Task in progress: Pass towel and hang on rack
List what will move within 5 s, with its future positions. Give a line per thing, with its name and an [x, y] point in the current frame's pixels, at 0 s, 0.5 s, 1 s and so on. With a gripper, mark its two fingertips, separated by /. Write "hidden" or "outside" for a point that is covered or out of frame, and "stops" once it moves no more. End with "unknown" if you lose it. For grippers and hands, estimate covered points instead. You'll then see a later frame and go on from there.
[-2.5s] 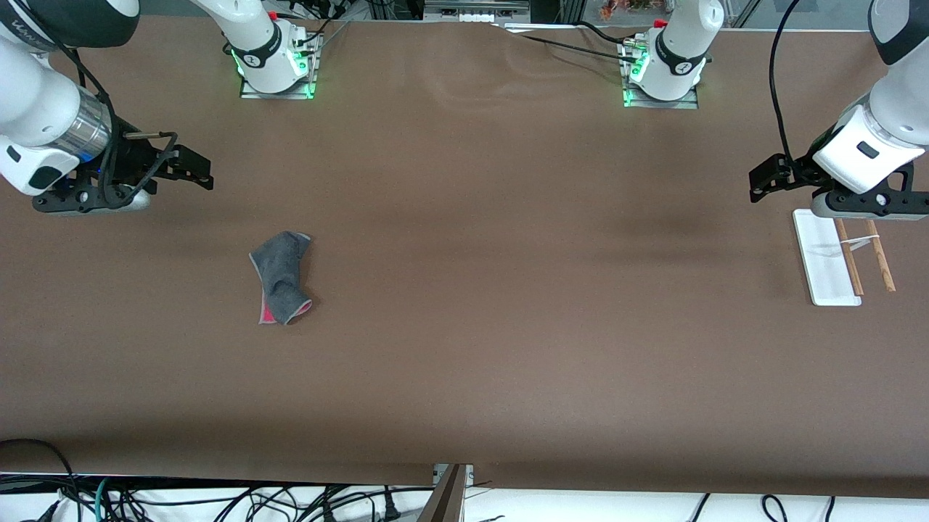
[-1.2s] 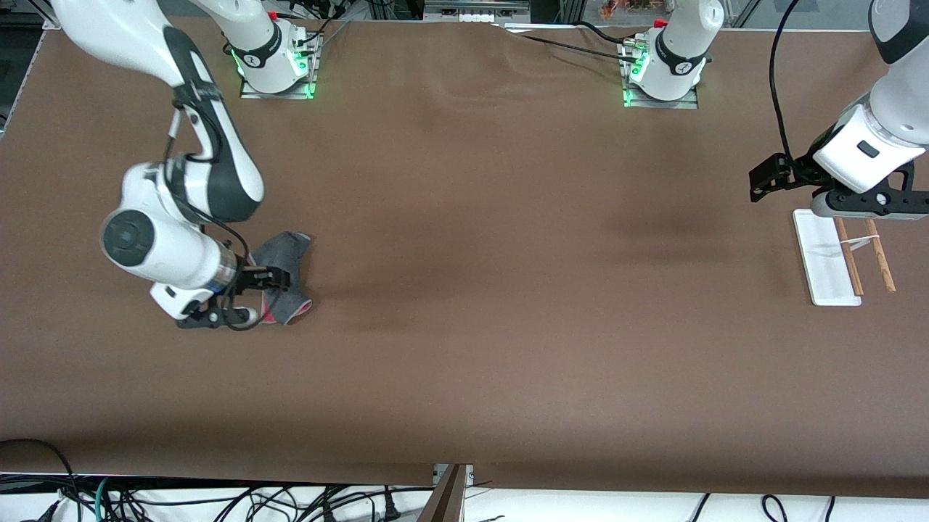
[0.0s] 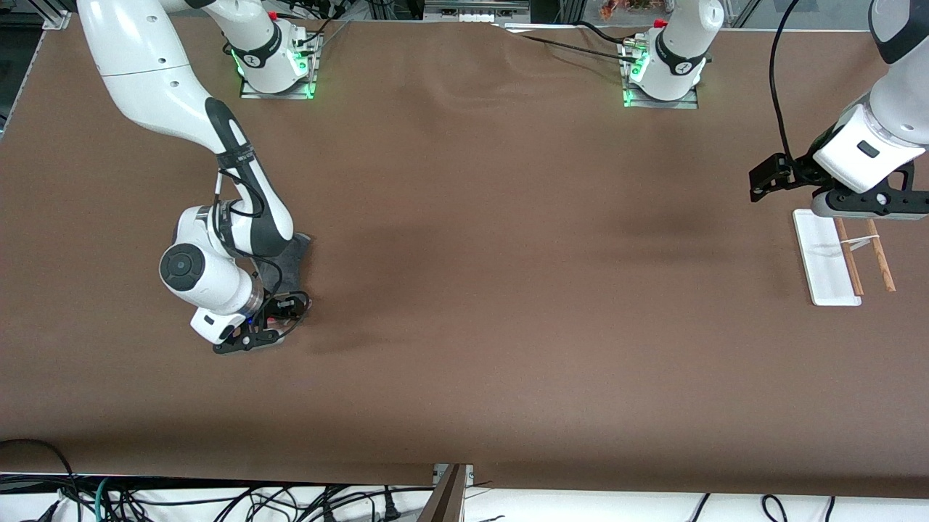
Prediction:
grey and pink towel: [282, 277] [282, 277] [283, 277] [284, 277] [286, 278] [313, 280] [389, 265] [458, 236] [527, 207] [546, 201] [553, 199]
robot's left gripper: [753, 196]/[811, 199] [753, 196]/[811, 199] [753, 195]/[811, 197] [754, 195]/[811, 197] [754, 195]/[811, 197] [754, 195]/[811, 197] [753, 193]/[810, 196] [727, 168]/[777, 186] [686, 157]/[711, 198] [648, 184]/[650, 233] [610, 203]/[607, 253]
robot's right gripper: [265, 324]/[297, 318] [271, 323]/[295, 318] [280, 322]/[287, 321] [282, 323]/[283, 323] [284, 318]/[285, 318] [315, 282]/[316, 282] [382, 240]/[383, 240] [461, 191]/[461, 192] [535, 170]/[536, 170] [557, 161]/[558, 162] [557, 162]/[557, 163]

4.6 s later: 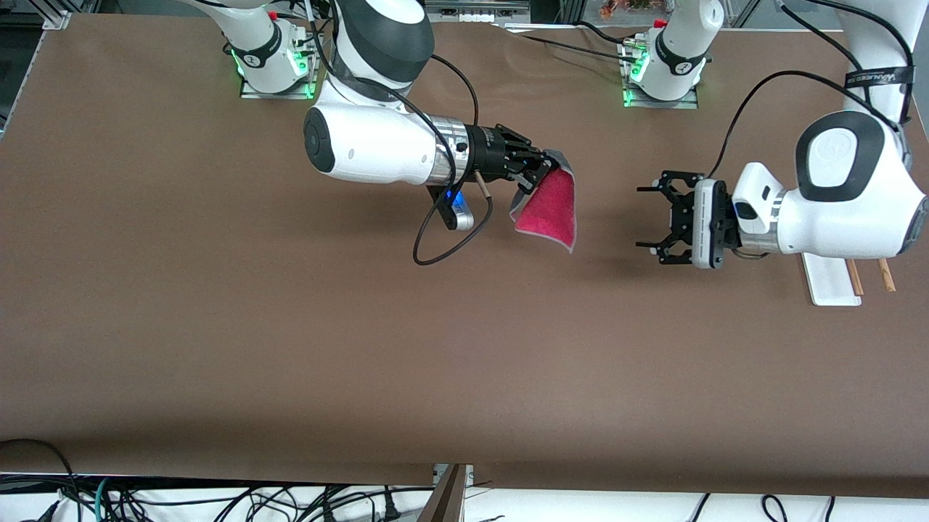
grey and pink towel: [546, 202] [556, 197] [546, 200] [549, 218] [552, 237] [556, 255] [656, 254] [765, 250] [844, 246] [855, 240] [861, 237]
robot's left gripper: [639, 191]/[638, 241] [605, 208]/[602, 258] [576, 201]/[568, 250] [559, 207]/[553, 236] [555, 220]/[555, 221] [566, 219]/[566, 220] [621, 221]/[620, 222] [784, 238]/[784, 239] [892, 230]/[892, 231] outside outside
robot's right gripper: [557, 162]/[557, 163] [557, 162]/[557, 163] [557, 162]/[557, 163] [558, 161]/[559, 162] [558, 161]/[559, 162] [550, 154]/[563, 173] [468, 185]/[494, 222] [366, 210]/[399, 237] [260, 207]/[301, 220] [169, 192]/[218, 192] [136, 179]/[189, 179]

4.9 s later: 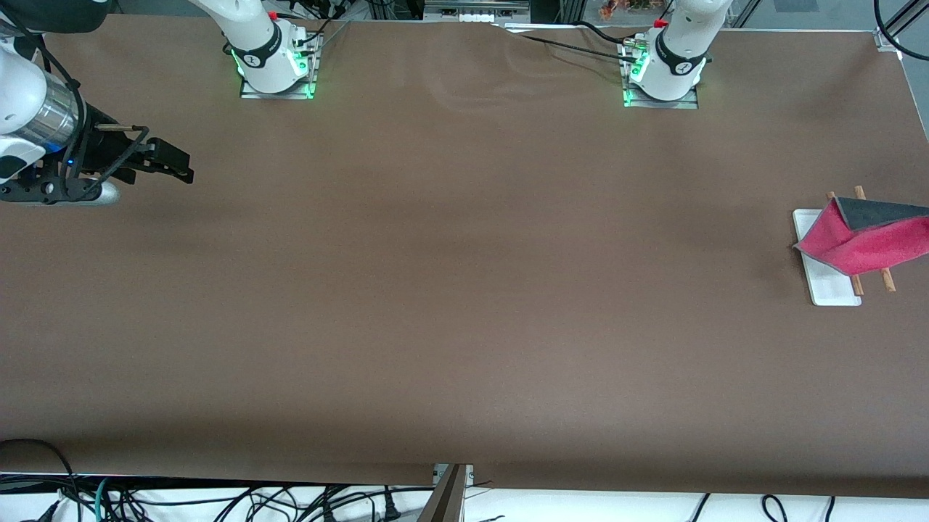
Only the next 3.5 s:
grey and pink towel: [862, 236] [859, 237] [853, 240] [844, 242] stops
robot's left gripper: outside outside [920, 236]/[928, 261] outside outside [881, 204]/[917, 247] [777, 206]/[823, 237] [751, 200]/[809, 206]
robot's right gripper: [136, 179]/[189, 178] [136, 181]/[190, 180] [135, 185]/[189, 184] [131, 192]/[188, 190] [131, 200]/[188, 198] stops

